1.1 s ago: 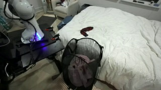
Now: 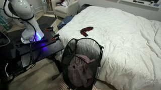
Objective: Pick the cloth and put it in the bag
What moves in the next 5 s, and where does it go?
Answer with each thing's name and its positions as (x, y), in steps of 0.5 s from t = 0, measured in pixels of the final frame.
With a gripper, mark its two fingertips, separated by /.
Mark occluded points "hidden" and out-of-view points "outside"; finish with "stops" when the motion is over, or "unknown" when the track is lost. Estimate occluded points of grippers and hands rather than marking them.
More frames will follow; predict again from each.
red and black sock: (86, 31) (86, 31) (86, 31) (86, 31) (86, 31) (86, 31) (86, 31) (86, 31) (86, 31) (87, 31) (90, 27)
gripper: outside (81, 4)/(78, 2) (84, 14)/(80, 12) (86, 20)/(82, 18) (85, 24)/(82, 22) (85, 29)/(81, 26) (84, 32)/(81, 29) (84, 34)/(81, 31) (84, 33)/(83, 31) (84, 32)/(84, 32) (89, 24)/(89, 24)

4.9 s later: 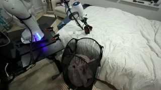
red and black sock: (88, 29) (95, 21) (99, 16) (103, 11) (100, 25) (89, 38) (82, 49) (80, 61) (79, 63) stops
gripper: (87, 27)/(87, 27) (94, 16)/(94, 16) outside outside (103, 17)/(104, 17) (92, 32)/(92, 32) (83, 44)/(83, 44) (83, 49)/(85, 48) (83, 49)/(87, 46) (84, 41)/(89, 38) (86, 35)/(91, 31)

